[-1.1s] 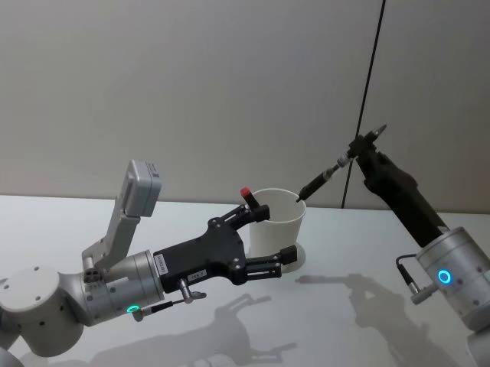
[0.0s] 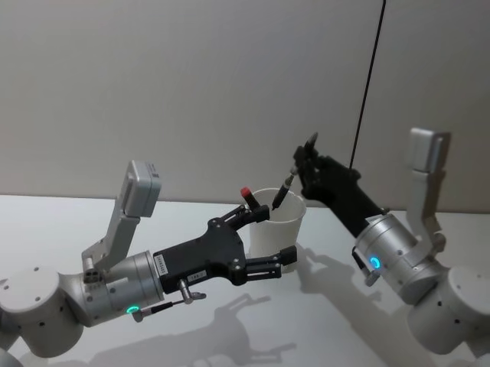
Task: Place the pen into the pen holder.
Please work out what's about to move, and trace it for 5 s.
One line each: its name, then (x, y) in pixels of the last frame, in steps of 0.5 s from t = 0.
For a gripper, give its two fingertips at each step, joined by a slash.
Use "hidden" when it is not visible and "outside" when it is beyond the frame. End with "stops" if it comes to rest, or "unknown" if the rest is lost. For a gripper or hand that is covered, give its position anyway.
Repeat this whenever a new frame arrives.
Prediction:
black and silver pen: (294, 172) (282, 190) (284, 234) stops
left gripper: (267, 212)/(295, 253) (267, 212)/(295, 253) (267, 212)/(295, 253) (267, 212)/(295, 253) (266, 212)/(294, 253) (263, 214)/(291, 254) (247, 217)/(281, 254) (222, 220)/(262, 253) (194, 219)/(238, 250) (163, 217)/(211, 245) (148, 215)/(198, 242)
right gripper: (299, 152)/(310, 148) (281, 159)/(294, 155) (266, 161)/(296, 156) (268, 161)/(310, 153) (292, 159)/(335, 153) (307, 169)/(351, 163) (318, 196)/(366, 189) (329, 233)/(380, 223) (336, 253)/(389, 241) (338, 257)/(391, 244) (338, 257)/(391, 244)

